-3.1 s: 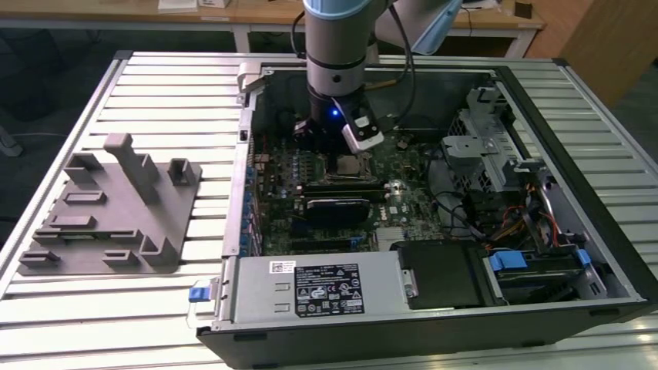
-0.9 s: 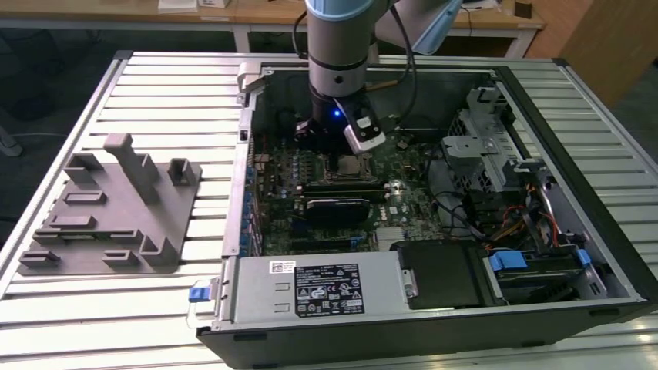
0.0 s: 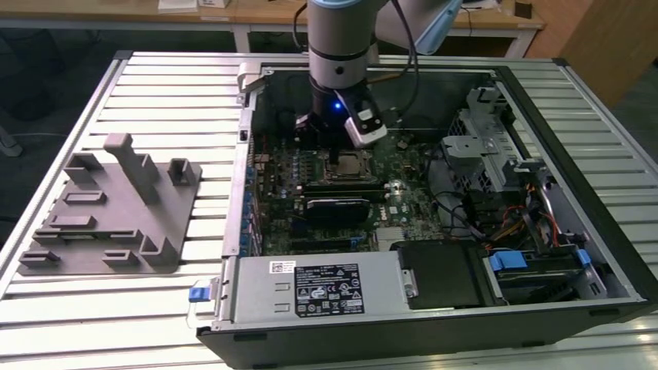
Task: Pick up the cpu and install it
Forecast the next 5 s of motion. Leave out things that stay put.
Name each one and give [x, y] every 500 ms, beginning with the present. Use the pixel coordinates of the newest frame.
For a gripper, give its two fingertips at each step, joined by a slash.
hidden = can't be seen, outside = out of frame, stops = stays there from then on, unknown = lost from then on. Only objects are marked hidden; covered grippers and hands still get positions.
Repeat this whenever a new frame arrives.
gripper: [334, 161]/[333, 161] [334, 157]/[334, 157] [334, 153]/[334, 153] [335, 152]/[334, 152] [342, 152]/[342, 152] [348, 152]/[347, 152] [348, 151]/[348, 151] [348, 150]/[348, 150] [348, 150]/[348, 150] [348, 150]/[347, 150] [342, 150]/[342, 150]

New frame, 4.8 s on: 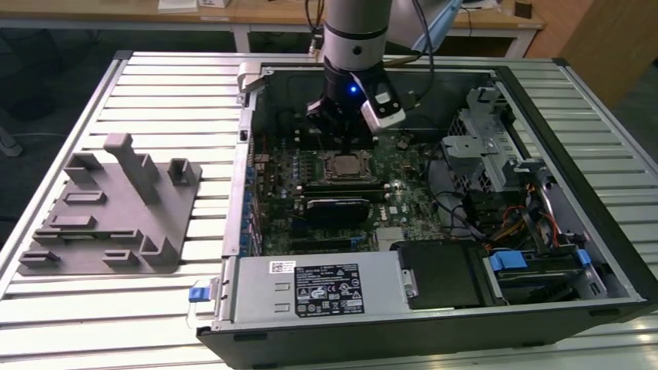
gripper: [345, 150]/[345, 150] [339, 150]/[339, 150] [333, 150]/[333, 150] [327, 150]/[327, 150] [321, 151]/[321, 151] [317, 150]/[317, 150] [317, 148]/[316, 148] [315, 146]/[314, 146] [311, 143]/[311, 143] [309, 140]/[309, 140] [308, 136]/[308, 136]

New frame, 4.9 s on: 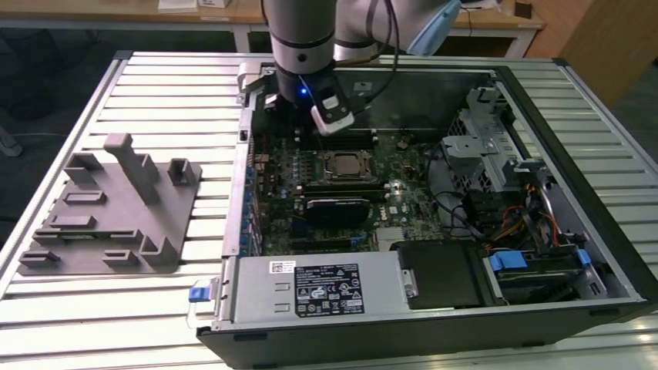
thin metal socket lever: [314, 142] [314, 142] [317, 142] [324, 142] [331, 143] stops
gripper: [308, 137]/[308, 137] [308, 133]/[308, 133] [309, 133]/[309, 133] [317, 133]/[316, 133] [325, 133]/[325, 133] [332, 135]/[331, 135] [332, 136]/[332, 136] [335, 136]/[335, 136] [339, 137]/[339, 137] stops

